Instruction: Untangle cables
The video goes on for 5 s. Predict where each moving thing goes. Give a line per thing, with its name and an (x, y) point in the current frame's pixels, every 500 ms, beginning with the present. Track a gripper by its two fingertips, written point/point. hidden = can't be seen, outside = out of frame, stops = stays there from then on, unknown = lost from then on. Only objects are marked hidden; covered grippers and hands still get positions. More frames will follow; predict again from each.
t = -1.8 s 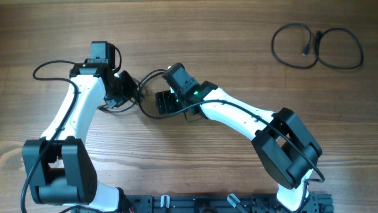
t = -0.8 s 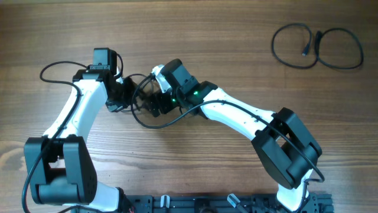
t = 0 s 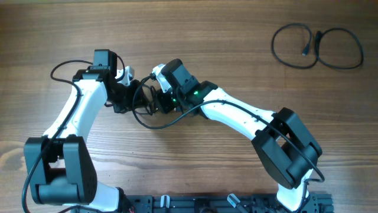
black cable with kink: (145, 99) (154, 82) (177, 75) (181, 97) (178, 106) (178, 105) (180, 103) (172, 96) (171, 97) (170, 96) (169, 93)
black cable: (130, 98) (129, 93) (129, 91) (131, 88) (134, 87) stops
robot's left gripper: (145, 103)/(145, 103) (130, 103)/(131, 103) (121, 102)/(122, 102) (115, 103)/(127, 94) (113, 97)/(136, 80) (124, 89)/(146, 71) (141, 86)/(160, 68) (165, 88)/(173, 59) (167, 76)/(171, 60) (164, 65)/(164, 65) (161, 66)/(162, 66)
robot's right gripper: (156, 98)/(156, 98) (162, 69)/(162, 68) (185, 63)/(186, 63) (180, 81)/(180, 81) (177, 98)/(177, 98) (189, 91)/(190, 91) (183, 88)/(183, 88) (172, 75)/(172, 75) (171, 77)/(171, 77) (171, 79)/(171, 79) (174, 77)/(184, 77)

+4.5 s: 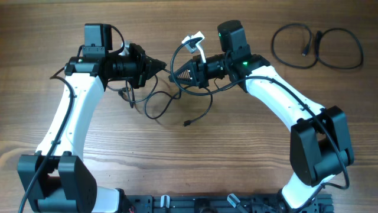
black cable with kink: (170, 96) (169, 93) (169, 90) (170, 87) (188, 80) (201, 77) (200, 79) (197, 83) (195, 87) (190, 84) (180, 76)
robot's left gripper: (164, 65)/(164, 65) (161, 66)/(162, 66) (162, 66)/(162, 66) (165, 66)/(165, 66) (147, 63)/(147, 63) (128, 69)/(128, 69) (112, 75)/(112, 75) (105, 82)/(105, 82) (102, 88)/(102, 88) stops
robot's right gripper: (171, 79)/(171, 79) (174, 77)/(184, 77) (179, 78)/(188, 84) (191, 77)/(193, 78) (244, 70)/(244, 70) (287, 73)/(288, 73) (295, 76)/(295, 76) (291, 83)/(291, 83) (289, 86)/(289, 86) (286, 87)/(289, 93) (276, 82)/(283, 96)

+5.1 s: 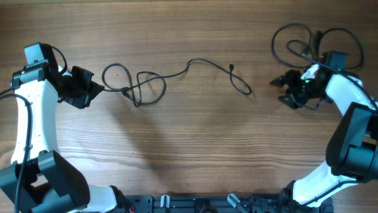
black cable with kink: (180, 76) (180, 76) (180, 74) (183, 74) (183, 63) (185, 51) (195, 41) (210, 29) (219, 22) (229, 21) (232, 27)
robot's left gripper: (102, 89)/(102, 88) (102, 89)/(102, 88) (102, 89)/(102, 89) (95, 90)/(95, 90) (79, 69)/(79, 69) (77, 51)/(77, 51) (89, 41)/(89, 41) (109, 18)/(109, 18) (122, 14)/(122, 14) (133, 1)/(134, 1) (139, 13)/(142, 9)
robot's right gripper: (270, 84)/(277, 97) (240, 83)/(247, 99) (244, 89)/(244, 89) (256, 86)/(256, 86) (293, 64)/(293, 64) (300, 56)/(300, 56) (307, 47)/(307, 47) (317, 38)/(318, 38) (324, 32)/(324, 32) (326, 36)/(326, 37) (328, 40)/(332, 42)

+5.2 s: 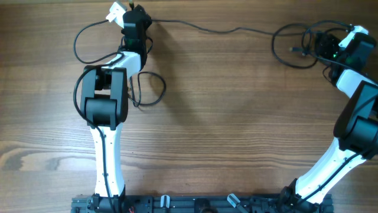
black cable: (135, 86) (135, 86) (135, 86) (135, 86) (135, 86) (135, 86) (135, 86) (136, 87) (139, 87) (145, 83) (152, 79)
robot's left gripper: (134, 15)/(141, 6) (137, 12)/outside (120, 18)/outside (109, 69)/(129, 52) (105, 82)/(117, 73) (113, 86)/(119, 79) (117, 91)/(121, 84) (118, 91)/(121, 86) (119, 91)/(119, 91) (103, 66)/(103, 66) (122, 58)/(122, 58)
robot's right gripper: (322, 36)/(343, 48) (328, 28)/(351, 41) (310, 44)/(321, 53) (258, 76)/(265, 81) (210, 94)/(220, 96) (187, 104)/(204, 103) (188, 103)/(205, 101) (188, 103)/(205, 101) (188, 103)/(205, 101) (192, 93)/(208, 91) (185, 83)/(206, 80)

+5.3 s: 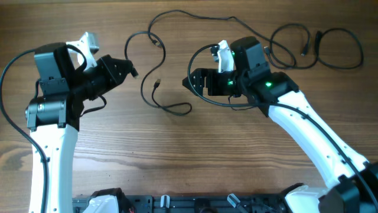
black cable: (155, 77) (155, 82) (154, 82) (157, 83) (161, 83) (161, 83) (161, 82) (159, 83) (158, 85) (157, 86) (181, 82)
robot's left gripper: (130, 64)/(130, 64) (133, 70)/(133, 70) (136, 72)/(137, 72) (144, 71)/(144, 71) (147, 71)/(147, 71) (147, 69)/(147, 68) (147, 69)/(147, 69) (148, 69)/(148, 69) (148, 69)/(148, 69) (129, 76)/(129, 76) (99, 88)/(99, 88)
robot's right gripper: (184, 83)/(206, 83) (177, 90)/(197, 92) (167, 97)/(181, 94) (165, 99)/(175, 95) (163, 103)/(171, 97) (150, 101)/(159, 93) (146, 98)/(153, 93) (147, 91)/(149, 90) (149, 91)/(150, 91) (188, 81)/(188, 81) (241, 71)/(241, 71)

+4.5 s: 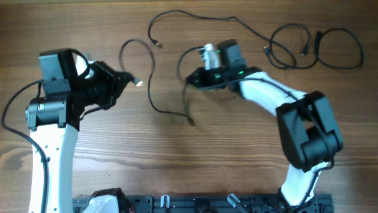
black cable: (157, 86) (181, 82) (205, 78) (218, 77) (214, 75) (217, 64) (226, 54) (230, 51) (225, 46) (223, 49) (222, 53)
robot's left gripper: (129, 76)/(129, 76) (99, 88)/(99, 88) (85, 79)/(85, 79) (85, 88)/(85, 88) (79, 87)/(79, 86) (99, 58)/(99, 58) (110, 52)/(111, 51) (106, 59)/(117, 38) (108, 63)/(124, 43) (112, 87)/(129, 67) (112, 87)/(129, 67)
robot's right gripper: (188, 81)/(188, 81) (241, 71)/(241, 71) (333, 68)/(333, 69) (353, 74)/(353, 75) (343, 77)/(343, 77) (338, 62)/(338, 63) (337, 57)/(337, 57) (333, 45)/(348, 62) (328, 48)/(342, 66) (309, 75)/(319, 97) (318, 63)/(327, 85)

